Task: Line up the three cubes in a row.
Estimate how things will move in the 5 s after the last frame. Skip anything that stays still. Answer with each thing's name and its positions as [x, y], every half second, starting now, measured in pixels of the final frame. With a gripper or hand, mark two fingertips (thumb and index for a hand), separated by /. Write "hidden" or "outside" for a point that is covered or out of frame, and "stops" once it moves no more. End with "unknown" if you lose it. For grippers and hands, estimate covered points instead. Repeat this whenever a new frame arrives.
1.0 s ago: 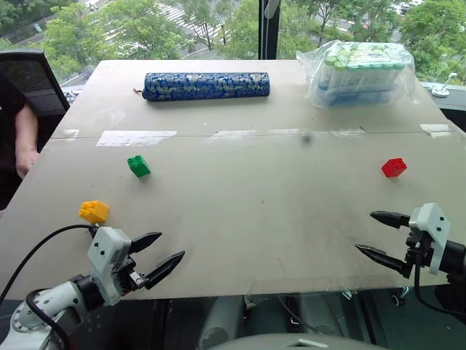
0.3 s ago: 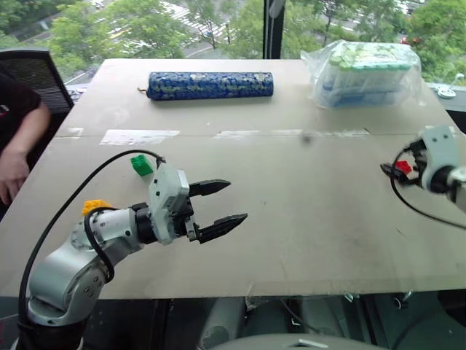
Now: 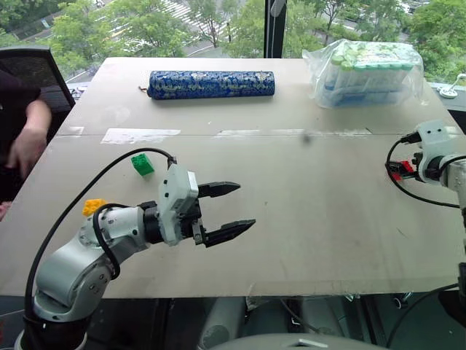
red cube: [400, 170] [359, 156] [283, 178] [282, 178] [283, 179] [287, 179] stops
green cube: [142, 164] [136, 167] [140, 165] [135, 167] [137, 166] [143, 163] [144, 161] [157, 157] [232, 174] [247, 182] [249, 178]
left gripper: [240, 186]/[256, 220] [229, 193]/[247, 226] [205, 203]/[224, 236] [202, 206]/[222, 239] [180, 196]/[201, 218] [125, 172]/[147, 166] [135, 160]/[153, 155] [151, 153]/[168, 149] [244, 167]/[245, 181] [258, 176]/[258, 189] [260, 172]/[260, 185]
right gripper: [395, 163]/[384, 165] [355, 151]/[347, 159] [281, 168]/[279, 186] [280, 166]/[279, 188] [278, 156]/[277, 190] [275, 136]/[272, 183] [286, 144]/[279, 192] [299, 149]/[288, 194] [328, 172]/[310, 208] [341, 184]/[322, 218] [342, 184]/[323, 219]
human hand: [11, 168]/[24, 180] [16, 160]/[34, 159] outside outside outside outside outside outside outside outside outside

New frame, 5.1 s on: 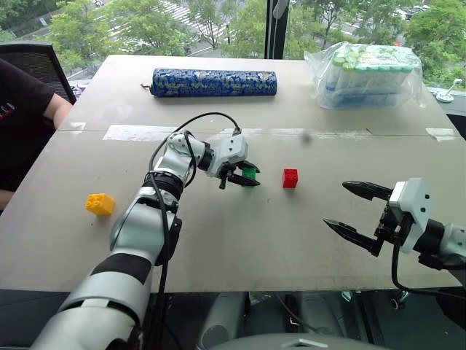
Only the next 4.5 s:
green cube: [249, 177] [245, 179] [244, 180] [246, 179] [246, 180] [245, 180] [244, 180] [245, 180] [242, 181] [240, 181]
yellow cube: [100, 204] [98, 206] [98, 206] [101, 204] [104, 199] [172, 176] [196, 182] [201, 182] [199, 183] [197, 184]
left gripper: [260, 171]/[260, 184] [258, 160]/[258, 185] [181, 169]/[196, 181] [96, 196]/[127, 192] [97, 194]/[117, 193] [172, 168]/[182, 180] [199, 173]/[203, 190] [201, 173]/[206, 192] [187, 180]/[195, 202] [173, 187]/[183, 212]
right gripper: [342, 184]/[323, 219] [345, 180]/[325, 216] [322, 175]/[307, 214] [294, 171]/[286, 214] [291, 176]/[284, 219] [307, 175]/[294, 214] [321, 180]/[305, 218] [330, 182]/[312, 220] [342, 189]/[322, 224] [353, 195]/[332, 227]

